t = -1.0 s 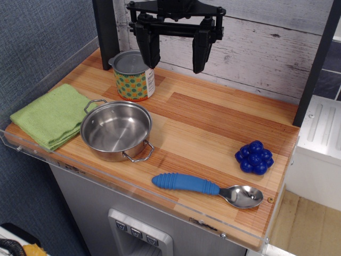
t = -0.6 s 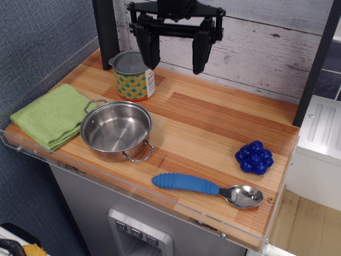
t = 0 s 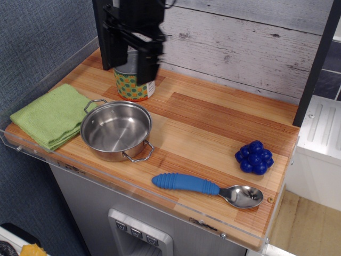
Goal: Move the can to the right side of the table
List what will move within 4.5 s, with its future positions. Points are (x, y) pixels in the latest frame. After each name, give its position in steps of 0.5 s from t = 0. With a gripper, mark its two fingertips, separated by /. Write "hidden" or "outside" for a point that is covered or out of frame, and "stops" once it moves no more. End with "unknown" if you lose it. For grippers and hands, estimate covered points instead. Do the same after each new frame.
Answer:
green and yellow dotted can: (134, 76) (134, 76) (134, 76) (137, 77) (142, 78) (174, 90) (210, 101) (222, 104) (234, 108) (234, 108)
black robot gripper: (118, 66)/(144, 84) (89, 57)/(97, 75) (99, 50)/(94, 69) (109, 57)/(100, 76) (124, 66)/(113, 87) (155, 77)/(142, 99) (191, 87)/(178, 110) (168, 73)/(168, 92) (145, 59)/(157, 74) (95, 50)/(118, 63)

